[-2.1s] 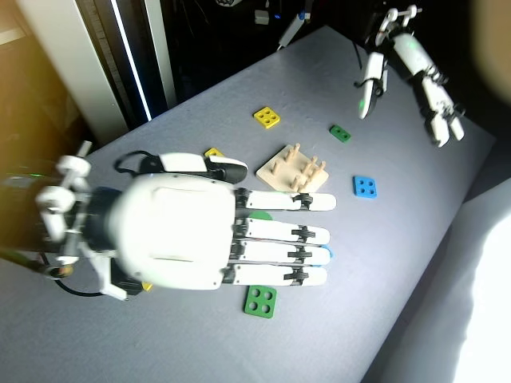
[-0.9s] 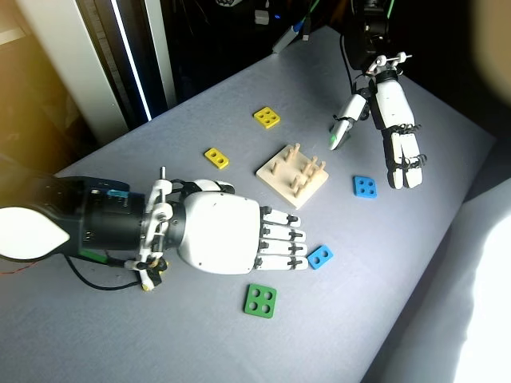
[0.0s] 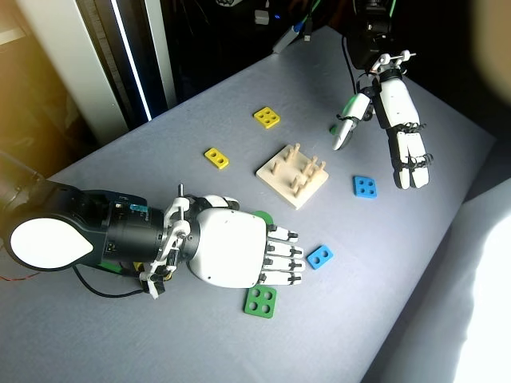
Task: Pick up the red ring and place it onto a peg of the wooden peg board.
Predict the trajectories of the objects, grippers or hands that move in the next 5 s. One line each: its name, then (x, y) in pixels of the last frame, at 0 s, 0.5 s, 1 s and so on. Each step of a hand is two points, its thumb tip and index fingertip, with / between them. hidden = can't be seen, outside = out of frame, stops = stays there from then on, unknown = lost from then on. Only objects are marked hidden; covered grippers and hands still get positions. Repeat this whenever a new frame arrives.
green-topped stack of rings: (259, 225) (259, 225) (259, 225) (259, 225) (258, 224) (256, 219) (255, 216) stops
left robot hand: (237, 206)/(296, 237) (238, 210)/(293, 241) (239, 206)/(292, 237) (236, 210)/(283, 238) (240, 215)/(281, 238) (239, 220)/(276, 236) (239, 221)/(282, 238) (240, 213)/(291, 235) (237, 202)/(290, 225) (235, 199)/(286, 222) (237, 201)/(283, 222)

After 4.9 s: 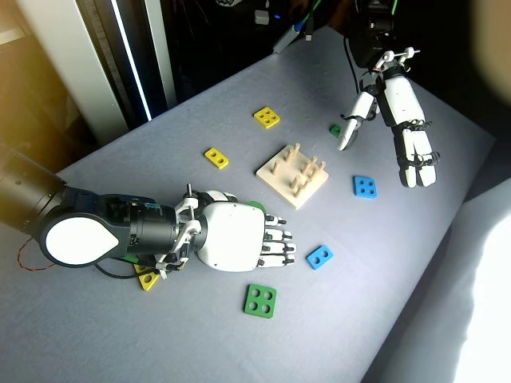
left robot hand: (236, 200)/(283, 223) (239, 202)/(280, 222) (241, 204)/(277, 220) (242, 203)/(277, 219) (253, 185)/(289, 199) (256, 169)/(293, 181) (259, 156)/(295, 166) (264, 149)/(298, 157) (264, 143)/(298, 150) stops
right robot hand: (340, 148)/(410, 186) (340, 149)/(410, 186) (341, 149)/(410, 186) (341, 149)/(410, 186) (343, 149)/(412, 185) (350, 150)/(421, 185) (357, 151)/(429, 186) (362, 154)/(434, 188) stops

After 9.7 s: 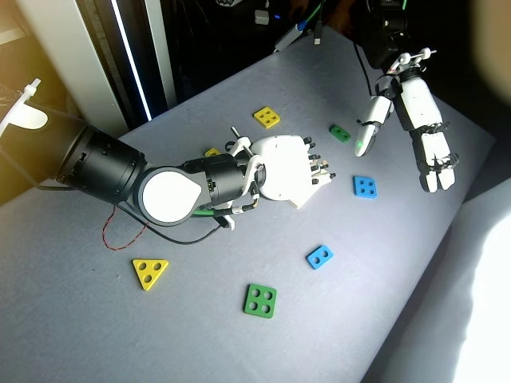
left robot hand: (269, 144)/(302, 149) (269, 143)/(301, 149) (268, 143)/(301, 148) (267, 142)/(300, 148) (265, 150)/(299, 157) (265, 149)/(299, 156) (263, 147)/(301, 154) (255, 141)/(313, 148) (247, 131)/(330, 153) (252, 142)/(337, 190) (245, 134)/(342, 193)
right robot hand: (358, 155)/(432, 191) (358, 155)/(432, 191) (358, 155)/(432, 191) (359, 155)/(433, 191) (359, 155)/(433, 191) (359, 155)/(433, 191) (359, 155)/(433, 191) (358, 154)/(432, 190) (356, 150)/(430, 186) (349, 134)/(428, 167) (347, 113)/(432, 140)

